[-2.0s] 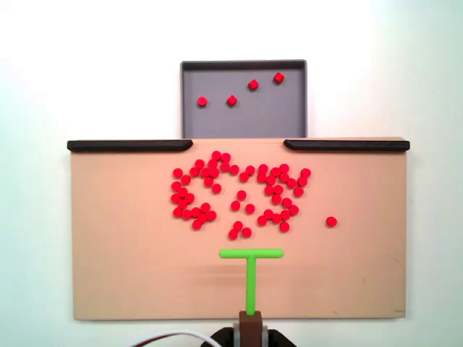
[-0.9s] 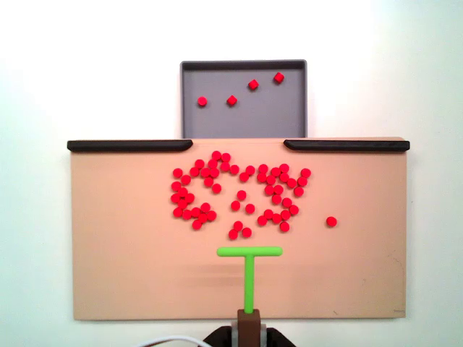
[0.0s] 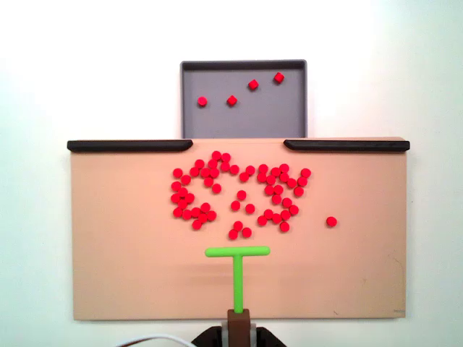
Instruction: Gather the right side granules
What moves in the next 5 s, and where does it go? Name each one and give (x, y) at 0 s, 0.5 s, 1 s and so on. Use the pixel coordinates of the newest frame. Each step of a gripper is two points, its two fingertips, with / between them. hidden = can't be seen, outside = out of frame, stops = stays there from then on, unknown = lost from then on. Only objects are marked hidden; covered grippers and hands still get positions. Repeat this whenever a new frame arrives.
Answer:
green T-shaped pusher with brown handle: (238, 293) (239, 293) (251, 295) (277, 300) (320, 322) (357, 312) (380, 281) (386, 264) (388, 254) (385, 250) (381, 248)
black robot gripper: (221, 329)/(258, 330) (222, 329)/(259, 330) (237, 333)/(274, 329) (275, 342)/(310, 328) (341, 346)/(360, 334) (380, 345)/(395, 315) (400, 313)/(417, 281) (405, 294)/(422, 262) (406, 284)/(423, 253) (403, 279)/(420, 248) (399, 276)/(415, 245)

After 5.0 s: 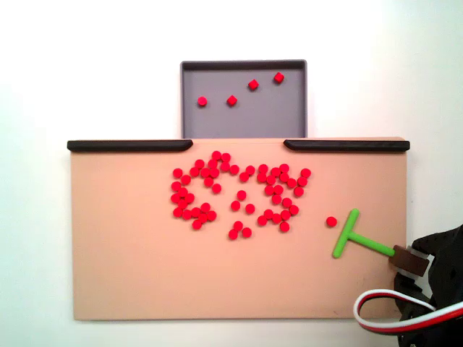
green T-shaped pusher with brown handle: (381, 248) (381, 245) (381, 243) (380, 241) (378, 237) (372, 235) (365, 234) (358, 233) (352, 231) (345, 228) (340, 227)
red granule: (331, 222) (331, 222) (331, 222) (331, 222) (331, 222) (328, 221) (322, 219) (316, 216) (310, 213) (304, 210) (299, 207)
black robot gripper: (399, 276)/(415, 245) (399, 274)/(416, 242) (399, 271)/(415, 240) (398, 270)/(414, 239) (395, 266)/(412, 235) (388, 264)/(407, 233) (381, 263)/(400, 233) (374, 262)/(392, 232) (368, 260)/(386, 230) (361, 257)/(380, 228) (354, 257)/(373, 228)

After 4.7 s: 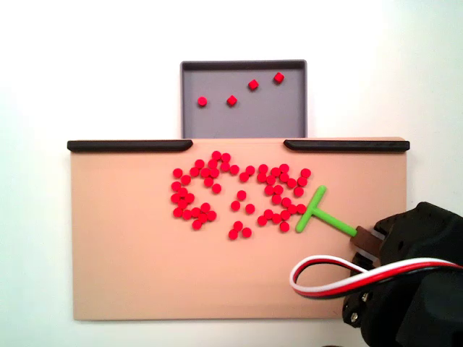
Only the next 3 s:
green T-shaped pusher with brown handle: (343, 226) (337, 228) (332, 230) (325, 240) (284, 276) (227, 313) (221, 320)
red granule: (301, 209) (298, 206) (295, 202) stops
black robot gripper: (358, 256)/(377, 227) (352, 258)/(371, 229) (346, 260)/(365, 231) (337, 273)/(360, 246) (286, 313)/(317, 297) (214, 346)/(250, 344) (207, 346)/(243, 346)

